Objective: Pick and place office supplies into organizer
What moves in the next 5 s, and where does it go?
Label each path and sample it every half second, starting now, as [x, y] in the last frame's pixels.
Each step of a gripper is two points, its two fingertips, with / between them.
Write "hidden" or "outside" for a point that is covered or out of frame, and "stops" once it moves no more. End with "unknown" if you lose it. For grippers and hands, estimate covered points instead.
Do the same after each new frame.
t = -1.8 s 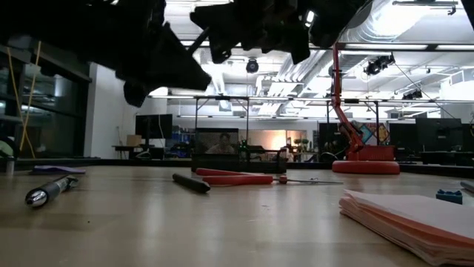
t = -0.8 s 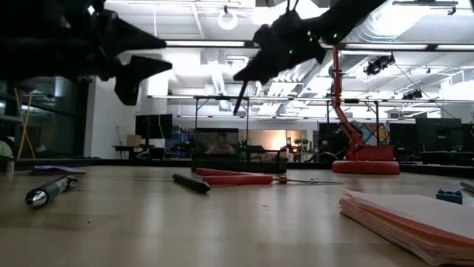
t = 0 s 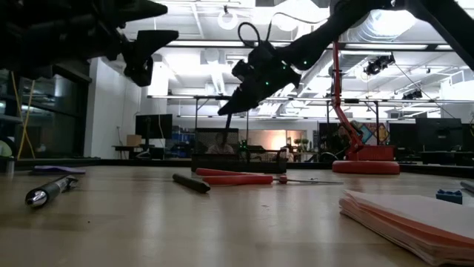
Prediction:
slim black pen: [227, 130] [226, 131] [223, 143] stops
robot's left gripper: [179, 33]/[169, 12] [179, 39]/[169, 18] [179, 42]/[169, 21] [179, 49]/[169, 30] [170, 24]/[153, 2] [158, 57]/[148, 39] [137, 61]/[129, 48] [144, 58]/[137, 46] [124, 60]/[120, 54] outside [65, 5]/outside
robot's right gripper: [218, 113]/[218, 113] [217, 114]/[217, 114] [216, 114]/[216, 115] [209, 107]/[208, 111] [198, 115]/[199, 121] [199, 125]/[204, 130] [232, 144]/[237, 146] [192, 122]/[204, 129] [193, 131]/[206, 139] [178, 158]/[193, 167] [169, 161]/[185, 164]

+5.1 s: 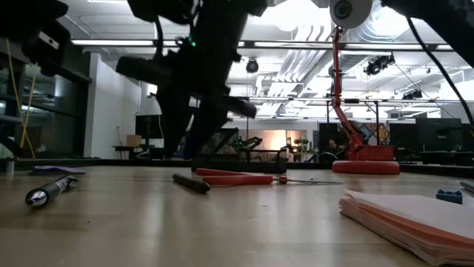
black marker pen: [191, 183] [191, 183] [191, 183] [191, 183] [191, 183] [197, 183] [201, 177] [191, 151] [198, 128] [193, 96] [168, 54]
robot's left gripper: [65, 6]/outside [62, 10]/outside [62, 12]/[48, 1] [61, 12]/[47, 0] [61, 12]/[47, 0] [61, 15]/[47, 4] [61, 17]/[47, 6] [60, 22]/[47, 12] [62, 21]/[50, 8] [67, 10]/outside outside
robot's right gripper: [169, 157]/[184, 159] [172, 152]/[188, 154] [172, 165]/[187, 165] [173, 182]/[189, 182] [174, 183]/[190, 186] [183, 186]/[189, 186] [184, 184]/[185, 184] [163, 146]/[164, 146] [174, 125]/[174, 125] [177, 96]/[177, 96] [148, 46]/[148, 46]

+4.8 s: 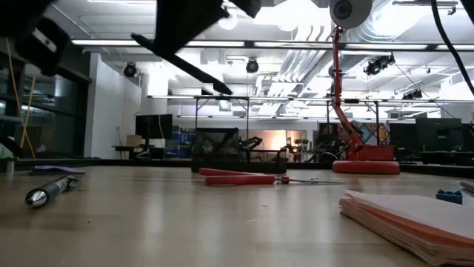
black marker pen: [181, 64] [148, 40] [114, 17] [96, 12] [76, 4] [74, 6] [96, 22] [128, 38] [165, 53] [198, 71] [213, 99]
robot's left gripper: outside outside outside outside outside outside outside [119, 16]/[118, 13] [174, 23]/[175, 21] [194, 61]/[195, 60] [212, 84]/[213, 83]
robot's right gripper: [159, 54]/[160, 54] [126, 22]/[126, 22] outside outside outside outside [84, 3]/[111, 15] [200, 30]/[223, 32] [245, 18]/[264, 20] [249, 27]/[267, 28] [252, 27]/[269, 29]

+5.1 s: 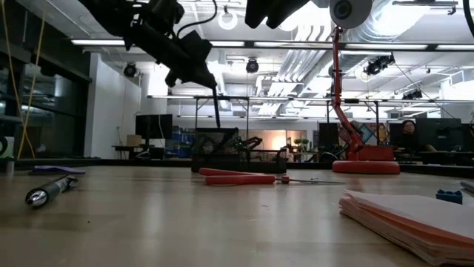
black marker pen: [216, 105] [214, 119] [212, 135] [211, 142] stops
robot's left gripper: [213, 86]/[214, 85] [215, 106]/[217, 105] [215, 104]/[222, 99] [219, 80]/[222, 72] [174, 35]/[169, 17] outside [124, 8]/outside outside outside outside outside
robot's right gripper: [252, 27]/[270, 29] [249, 25]/[266, 26] [249, 31]/[266, 31] [255, 22]/[273, 25] [262, 36]/[281, 37] [291, 104]/[306, 101] [289, 97]/[305, 96] outside outside outside outside

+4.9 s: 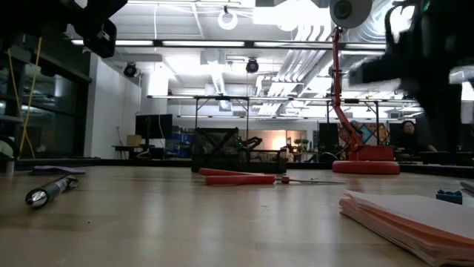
gray pen: [471, 188] [467, 188] [471, 188] [458, 188] [427, 162] [337, 77] [258, 26] [216, 18] [180, 11] [167, 12] [158, 8]
robot's left gripper: outside outside outside outside [126, 12]/outside [123, 1]/outside [130, 12]/outside [140, 20]/outside [144, 9]/outside [147, 6]/outside [148, 12]/outside
robot's right gripper: [459, 158]/outside outside outside outside [442, 174]/[443, 174] [346, 87]/[347, 88] [265, 42]/[265, 42] [205, 31]/[205, 31] [182, 22]/[182, 22] [165, 30]/[165, 30] [157, 19]/[157, 20]

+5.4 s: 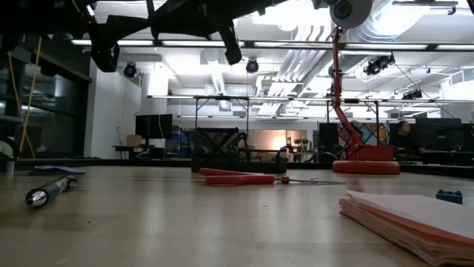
gray pen: [151, 13] [139, 18] [140, 20] [143, 23] [175, 30] [204, 73] [212, 101] [216, 122] [219, 144] stops
robot's left gripper: [151, 21]/outside [151, 17]/outside [147, 5]/[145, 1] [148, 6]/[147, 3] [183, 23]/[183, 21] [206, 68]/[207, 67] [228, 97]/[229, 97] [228, 119]/[232, 117] [230, 114]/[235, 109] [224, 78]/[227, 72] [196, 60]/[195, 50]
robot's right gripper: [151, 23]/[151, 23] [138, 29]/[138, 29] [135, 27]/[137, 29] [175, 56]/[196, 70] [226, 86]/[251, 94] [244, 131]/[264, 128] [256, 68]/[274, 71] [257, 66]/[276, 69] [257, 68]/[275, 71] [256, 71]/[275, 75] [251, 74]/[271, 78]

